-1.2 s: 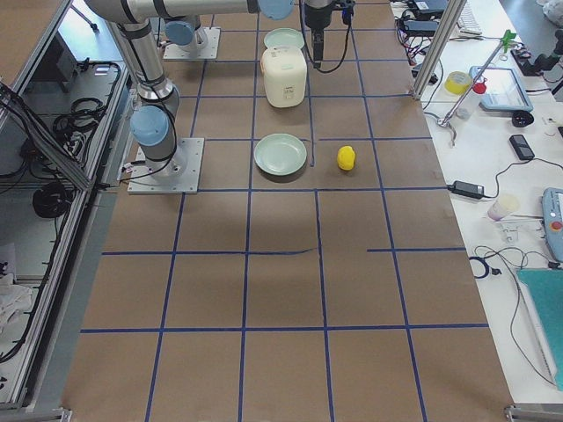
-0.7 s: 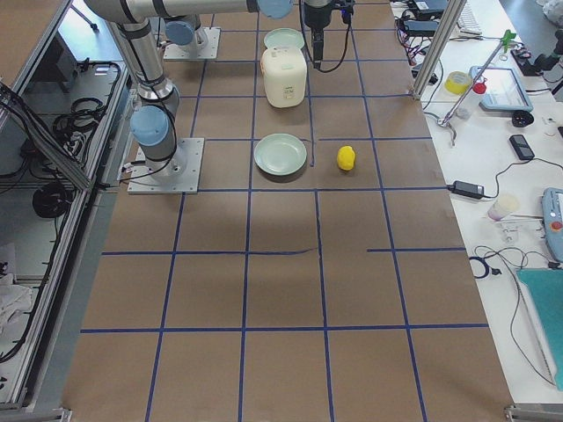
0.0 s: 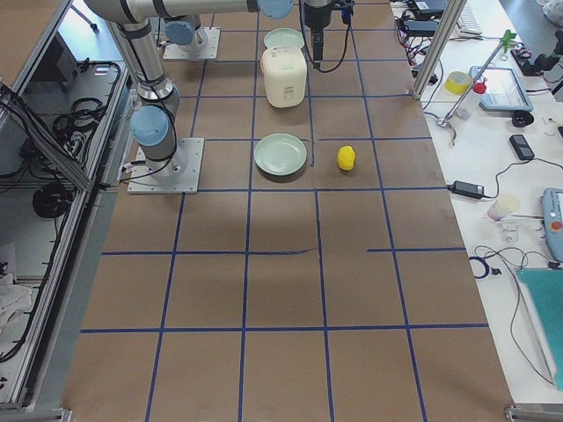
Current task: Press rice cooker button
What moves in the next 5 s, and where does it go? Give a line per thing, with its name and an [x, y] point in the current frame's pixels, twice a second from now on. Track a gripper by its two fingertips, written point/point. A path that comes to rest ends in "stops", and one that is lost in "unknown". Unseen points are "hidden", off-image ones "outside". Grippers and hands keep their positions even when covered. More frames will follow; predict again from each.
cream rice cooker lid: [284, 60] [284, 60] [284, 60] [284, 60] [284, 60] [284, 60] [284, 60] [284, 57] [283, 50] [283, 42] [282, 36]
black robot gripper: [318, 68]/[318, 66] [317, 68]/[317, 66] [315, 64]/[315, 62] [305, 62]/[305, 60] [293, 61]/[293, 59] [291, 63]/[291, 61] [289, 65]/[289, 64] [291, 66]/[291, 64] [298, 64]/[298, 63] [304, 63]/[304, 61] [312, 62]/[312, 60]

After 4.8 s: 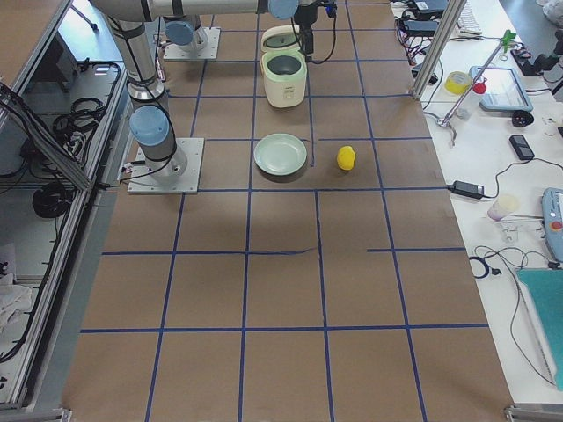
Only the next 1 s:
black robot gripper: [308, 62]/[308, 60] [318, 63]/[318, 61] [326, 64]/[326, 62]

